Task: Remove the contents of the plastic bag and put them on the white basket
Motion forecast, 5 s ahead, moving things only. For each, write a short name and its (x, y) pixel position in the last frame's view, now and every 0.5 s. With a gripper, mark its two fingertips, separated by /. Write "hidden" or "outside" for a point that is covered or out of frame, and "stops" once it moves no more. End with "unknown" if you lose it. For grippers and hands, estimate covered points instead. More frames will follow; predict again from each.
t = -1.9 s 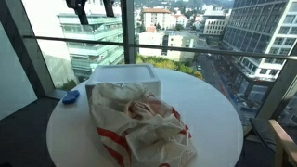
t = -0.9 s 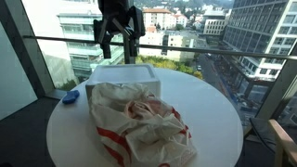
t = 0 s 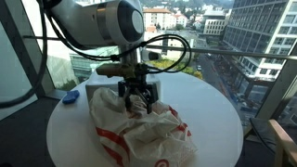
pink cloth: (142, 112) (142, 112) (141, 115) (143, 114) (138, 86) (133, 55) (129, 31) (128, 50) (128, 69) (127, 69) (125, 70)
gripper: (149, 112)/(130, 108) (147, 117)/(129, 112) (149, 128)/(133, 123) (145, 128)/(142, 126) (152, 111)/(150, 111) (146, 46)/(145, 47) (128, 10)/(126, 11) (133, 52)/(131, 52) (127, 52)/(118, 52) (143, 34)/(124, 34) (158, 79)/(140, 73)

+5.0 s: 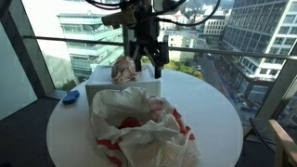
red plush radish with green leaves: (128, 126) (127, 126) (127, 126) (126, 126) (126, 127) (123, 133) (127, 127) (130, 134) (130, 132) (130, 133) (132, 128)
white and red plastic bag: (143, 130) (144, 132) (144, 134) (144, 136) (143, 136) (141, 140) (141, 135) (139, 137) stops
gripper: (158, 79)/(140, 73) (152, 114)/(136, 105) (131, 121)/(117, 110) (132, 134)/(118, 122) (132, 135)/(121, 126) (126, 137)/(122, 134) (131, 124)/(125, 120) (141, 139)/(131, 128) (139, 134)/(130, 122) (136, 140)/(131, 131) (139, 123)/(137, 122)

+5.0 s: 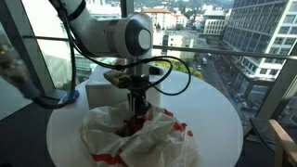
red plush radish with green leaves: (132, 128) (128, 91) (131, 64) (132, 65) (133, 66) (134, 67) (142, 75) (145, 78) (145, 78) hidden hidden
gripper: (139, 123)/(137, 122) (140, 76)/(138, 75) (137, 52)/(135, 52) (127, 52)/(124, 51) (128, 50)/(117, 47) (134, 53)/(122, 50) (136, 57)/(125, 54) (131, 72)/(120, 67) (132, 106)/(122, 94) (140, 132)/(128, 115) (140, 141)/(127, 124)

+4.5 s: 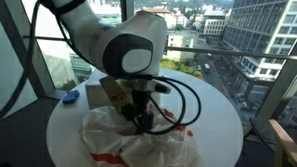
small dark clip-like object: (139, 128) hidden hidden hidden hidden (132, 128) (121, 80) (113, 54) (113, 64) (108, 73) hidden
gripper: (141, 133)/(129, 116) (139, 140)/(127, 124) (138, 145)/(126, 128) (143, 154)/(133, 139) (137, 144)/(134, 139) (134, 133)/(130, 128) (125, 82)/(121, 80) (116, 53)/(111, 53) (115, 64)/(111, 64) (111, 65)/(102, 64) (113, 69)/(99, 66)

